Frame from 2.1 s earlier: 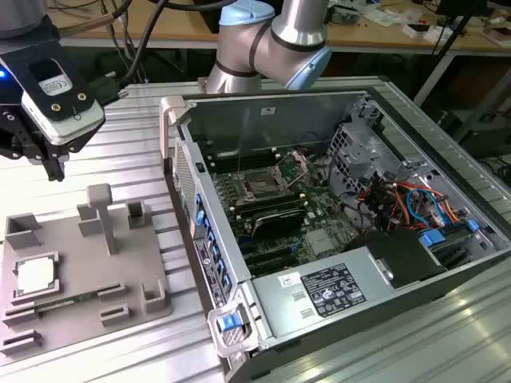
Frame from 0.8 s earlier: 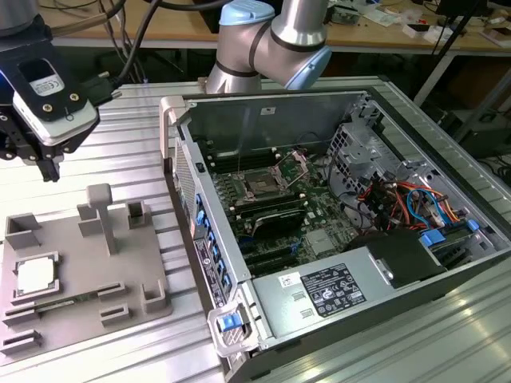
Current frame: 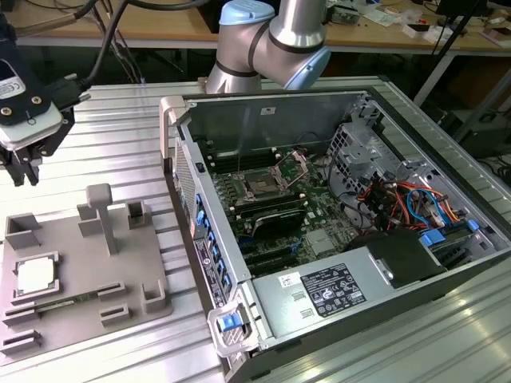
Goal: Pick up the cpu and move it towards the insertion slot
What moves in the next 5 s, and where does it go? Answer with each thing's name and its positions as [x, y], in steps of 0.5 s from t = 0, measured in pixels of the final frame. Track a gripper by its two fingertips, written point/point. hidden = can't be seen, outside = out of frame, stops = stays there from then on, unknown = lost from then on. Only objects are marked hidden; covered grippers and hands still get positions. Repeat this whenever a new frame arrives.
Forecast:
gripper: [31, 183]/[23, 184] [19, 186]/[1, 189] [15, 190]/outside [19, 199]/outside [18, 208]/outside [19, 209]/outside [20, 210]/outside [20, 211]/outside [21, 212]/outside stops

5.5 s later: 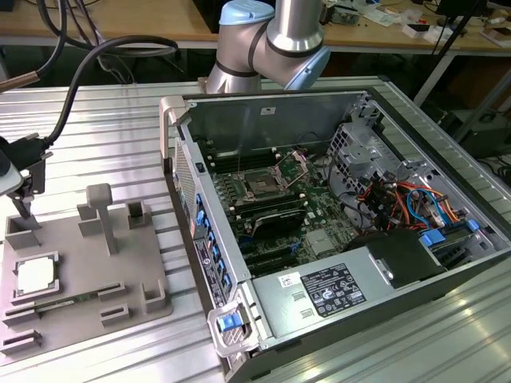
gripper: [23, 216]/outside [24, 217]/outside [24, 218]/outside [25, 219]/outside [26, 220]/outside [26, 221]/outside [26, 221]/outside [26, 221]/outside [27, 223]/outside [29, 225]/outside [31, 228]/outside

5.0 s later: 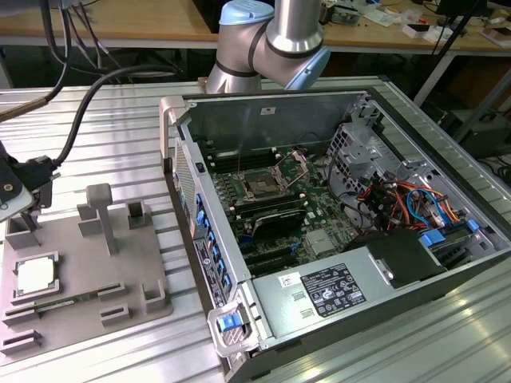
gripper: [31, 228]/outside [33, 231]/outside [34, 233]/outside [34, 233]/outside [34, 234]/outside [35, 235]/outside [37, 238]/outside [39, 242]/outside [41, 246]/outside [45, 247]/outside [46, 250]/outside

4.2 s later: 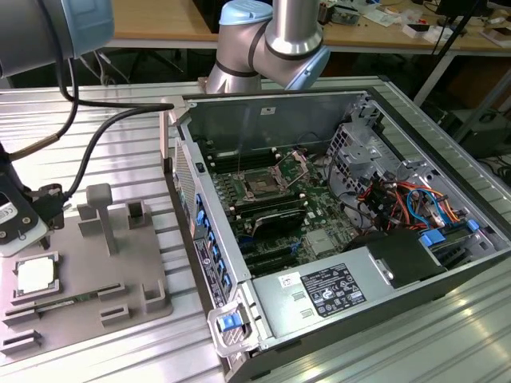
gripper: [42, 247]/outside [45, 249]/outside [46, 251]/outside [47, 253]/outside [47, 253]/outside [49, 257]/outside [52, 261]/[1, 273] stops

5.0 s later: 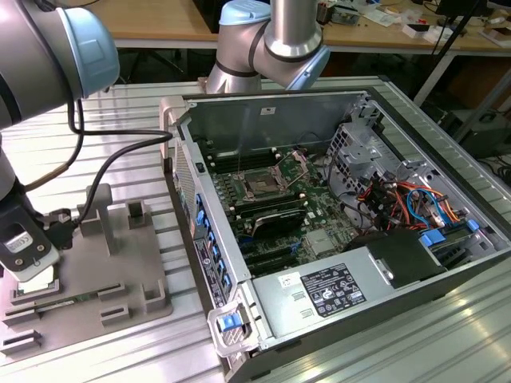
gripper: [53, 263]/[4, 274] [55, 266]/[5, 277] [56, 268]/[7, 279] [57, 269]/[9, 280] [58, 271]/[10, 283] [59, 272]/[11, 284] [59, 273]/[12, 284] [59, 273]/[12, 285] [56, 275]/[16, 284] stops

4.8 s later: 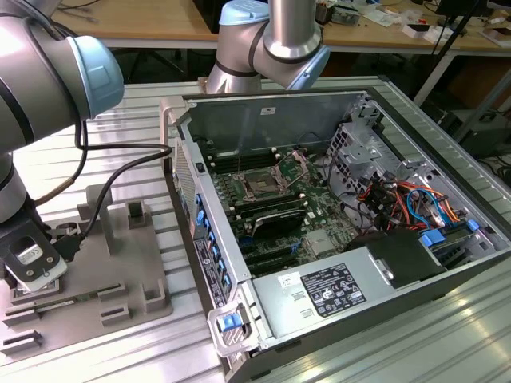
square silver CPU: [35, 275] [34, 274] [34, 272] [33, 271] [32, 270] [32, 270] [30, 267] [27, 263] [24, 260] [21, 255] [16, 248]
gripper: [55, 275]/[19, 284] [55, 275]/[19, 284] [55, 275]/[18, 283] [53, 273]/[16, 281] [52, 270]/[14, 279] [51, 270]/[14, 279] [50, 268]/[12, 276] [47, 264]/[8, 272] [45, 260]/[5, 269] [43, 258]/[2, 266] [43, 258]/[2, 266]

